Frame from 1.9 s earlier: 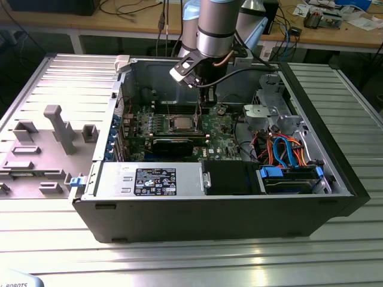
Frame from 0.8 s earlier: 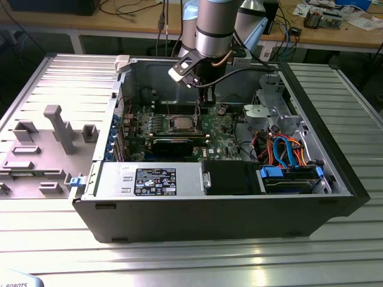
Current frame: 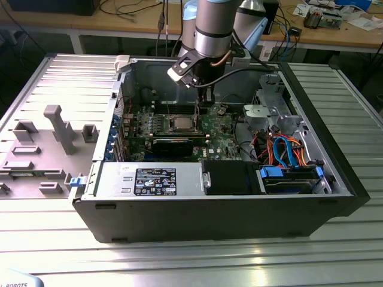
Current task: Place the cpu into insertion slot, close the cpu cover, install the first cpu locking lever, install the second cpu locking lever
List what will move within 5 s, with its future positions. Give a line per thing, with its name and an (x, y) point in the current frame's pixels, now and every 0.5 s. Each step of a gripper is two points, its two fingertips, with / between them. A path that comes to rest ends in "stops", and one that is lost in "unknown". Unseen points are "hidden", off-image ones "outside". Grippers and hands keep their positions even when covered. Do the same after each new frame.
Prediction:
metal CPU socket cover: (197, 117) (197, 117) (196, 117) (196, 117) (196, 117) (195, 117) (195, 117) (195, 117) (187, 120) (184, 122) (184, 122)
gripper: (202, 113)/(202, 113) (202, 113)/(202, 113) (201, 113)/(201, 113) (201, 113)/(201, 113) (200, 113)/(200, 113) (200, 113)/(200, 113) (199, 113)/(199, 113) (197, 113)/(197, 113) (196, 113)/(196, 113) (181, 117)/(181, 117) (179, 118)/(179, 118)

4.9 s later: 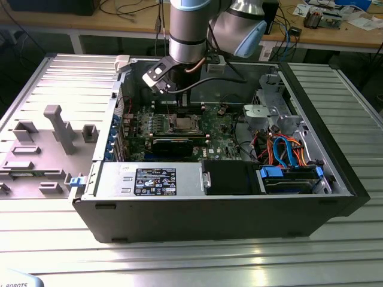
gripper: (180, 117)/(180, 117) (177, 119)/(177, 119) (175, 120)/(175, 120) stops

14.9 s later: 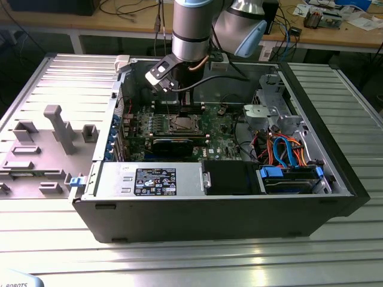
gripper: (183, 116)/(183, 116) (183, 115)/(183, 115) (183, 112)/(183, 112) (183, 109)/(183, 108) (184, 105)/(183, 105) stops

